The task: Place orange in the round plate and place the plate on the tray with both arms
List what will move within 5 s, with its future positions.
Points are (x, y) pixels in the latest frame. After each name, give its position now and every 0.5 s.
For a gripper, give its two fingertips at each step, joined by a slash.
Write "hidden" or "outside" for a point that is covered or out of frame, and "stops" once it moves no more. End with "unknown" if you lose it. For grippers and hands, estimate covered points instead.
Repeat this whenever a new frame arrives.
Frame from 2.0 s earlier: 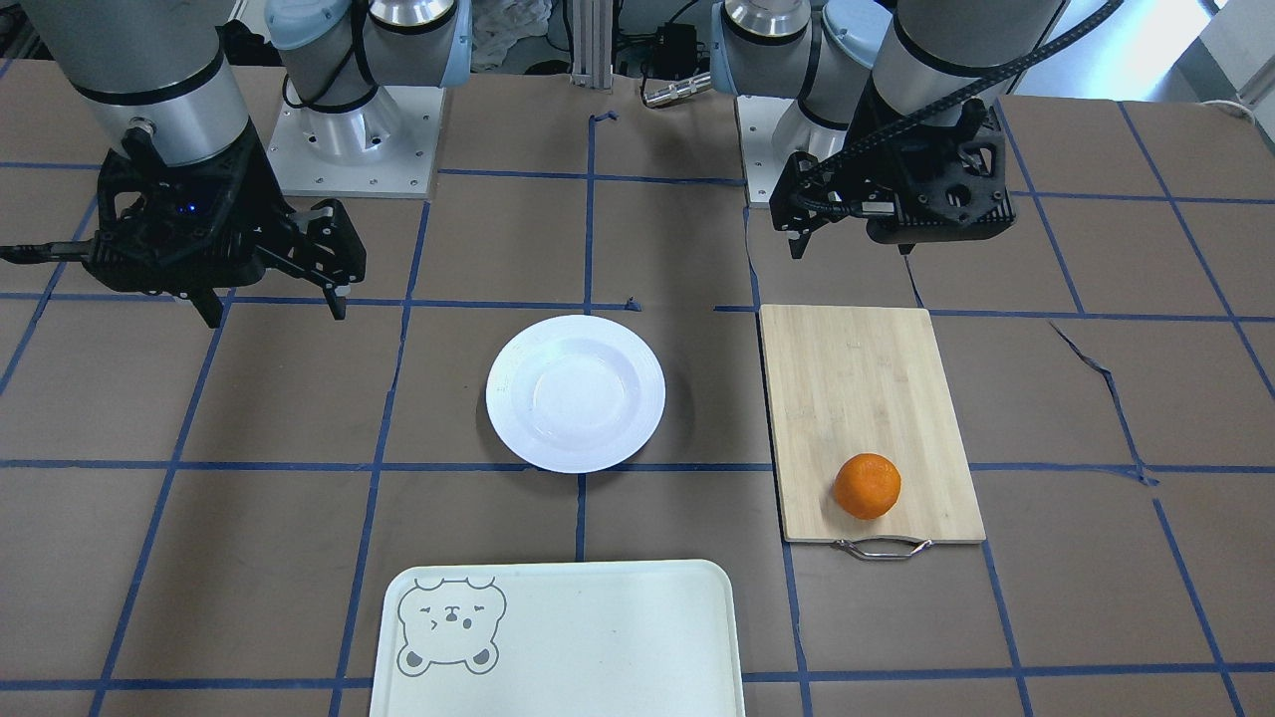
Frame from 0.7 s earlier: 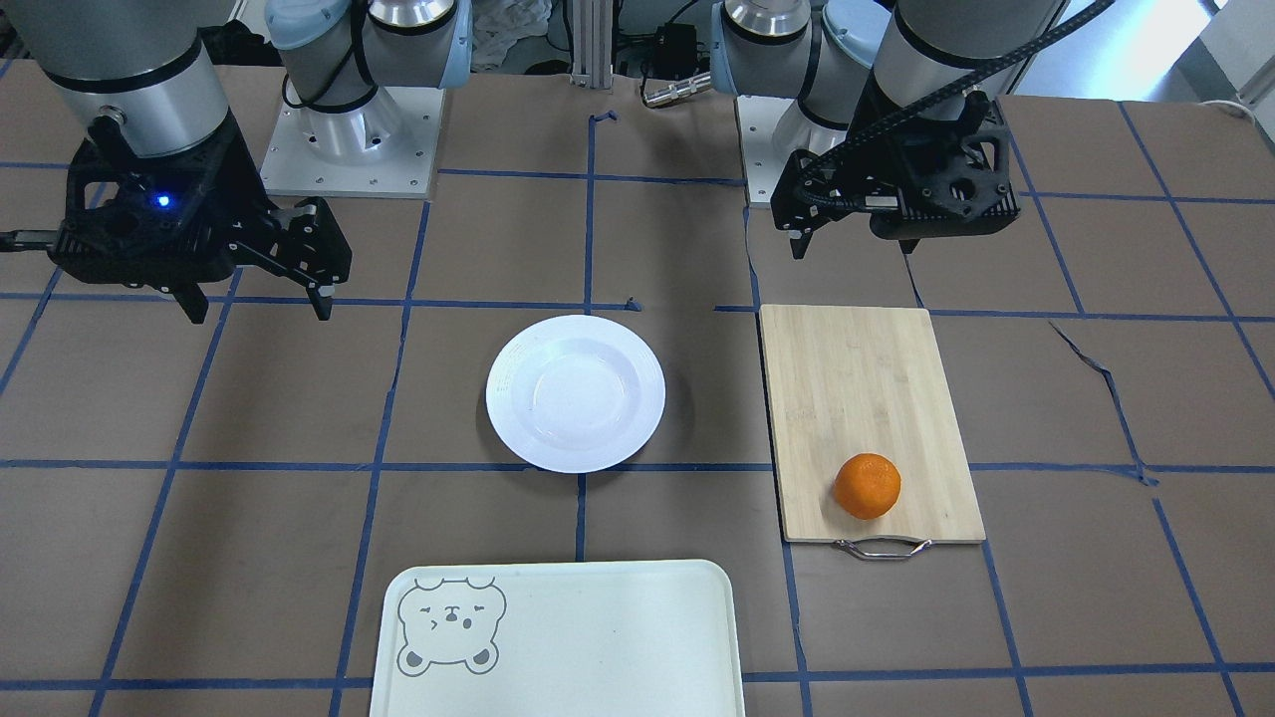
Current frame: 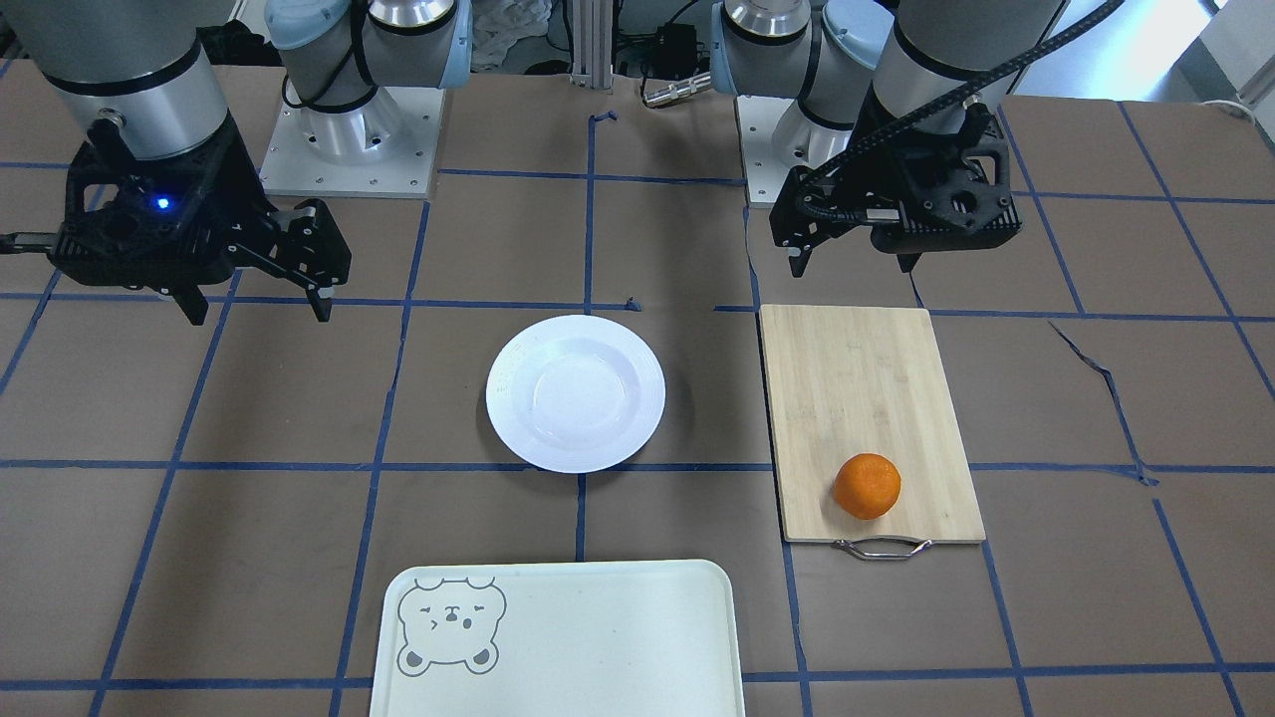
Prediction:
orange: (867, 486) (867, 486) (867, 486) (867, 486) (867, 486) (867, 486) (867, 486) (867, 486) (837, 479) (797, 470) (671, 435)
robot's left gripper: (899, 261)/(800, 267) (890, 272)/(794, 277) (900, 270)/(805, 276) (913, 279)/(818, 286) (915, 388)/(824, 400) (918, 487)/(840, 500) (903, 483)/(831, 494) (901, 468)/(831, 475) (892, 471)/(837, 476) (822, 447)/(766, 452) (652, 375)/(594, 382)

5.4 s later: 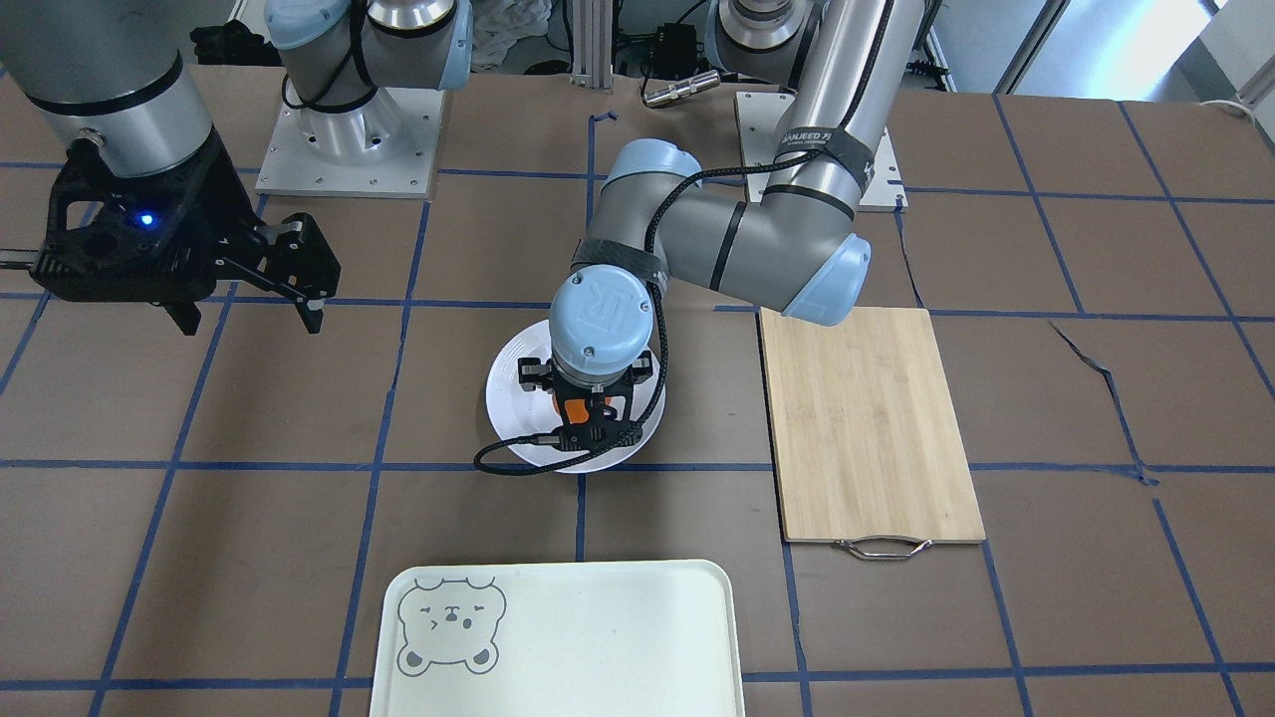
robot's left gripper: (609, 374)/(554, 379) (608, 388)/(552, 393) (623, 369)/(549, 373) (685, 320)/(598, 319) (802, 255)/(712, 259) (907, 237)/(818, 251) (924, 256)/(834, 271) stops
robot's right gripper: (313, 326)/(201, 327) (311, 332)/(197, 334) (324, 353)/(211, 356) (403, 382)/(312, 393) (473, 390)/(400, 400) (520, 386)/(462, 394) (528, 394)/(472, 398) (539, 393)/(485, 398) (544, 387)/(500, 391) (536, 390)/(517, 392) (526, 395)/(523, 395)

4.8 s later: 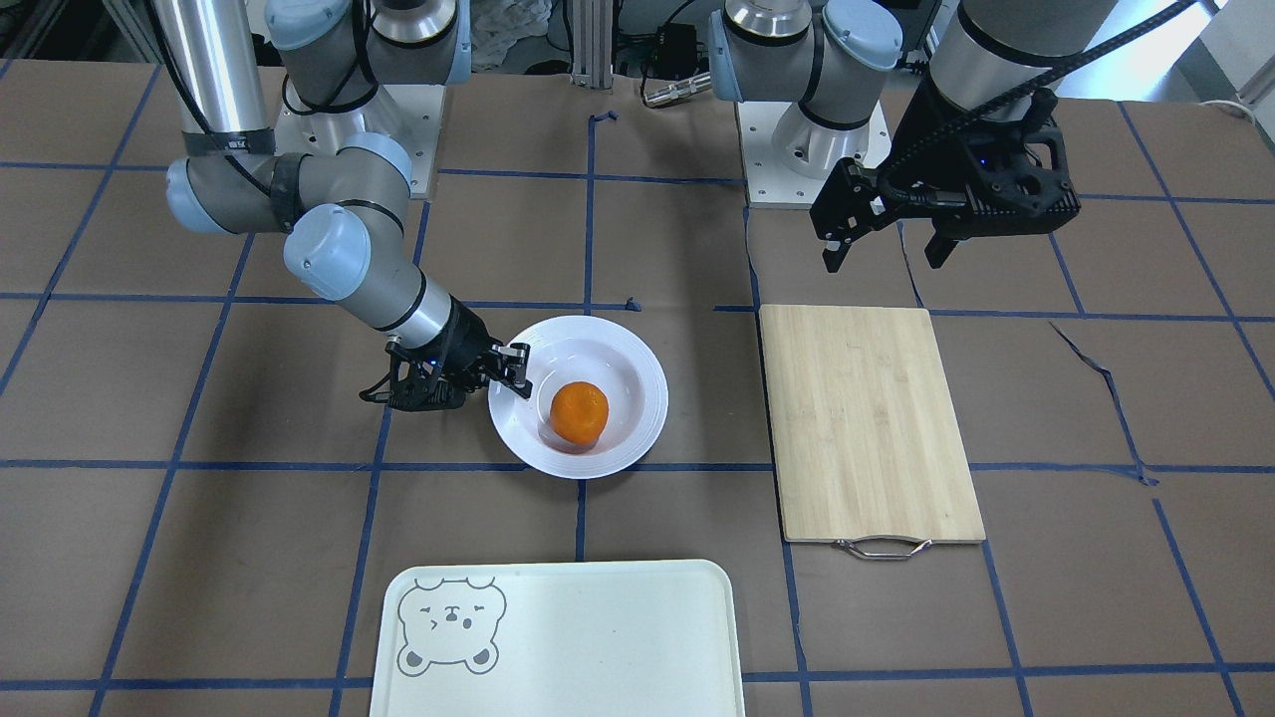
orange: (578, 412) (574, 436) (584, 476) (595, 520) (607, 563) (605, 647) (585, 689) (547, 684) (526, 680) stops
round white plate: (578, 396) (569, 419) (564, 464) (560, 514) (556, 564) (555, 629) (557, 665) (563, 669) stops
robot's right gripper: (528, 392)/(524, 392) (521, 406)/(518, 406) (503, 440)/(499, 440) (500, 450)/(497, 450) (505, 533)/(502, 532) (501, 651)/(499, 651) (502, 662)/(496, 660) (467, 683)/(414, 668) (360, 638)/(283, 618) (316, 451)/(218, 433) (317, 365)/(204, 359)

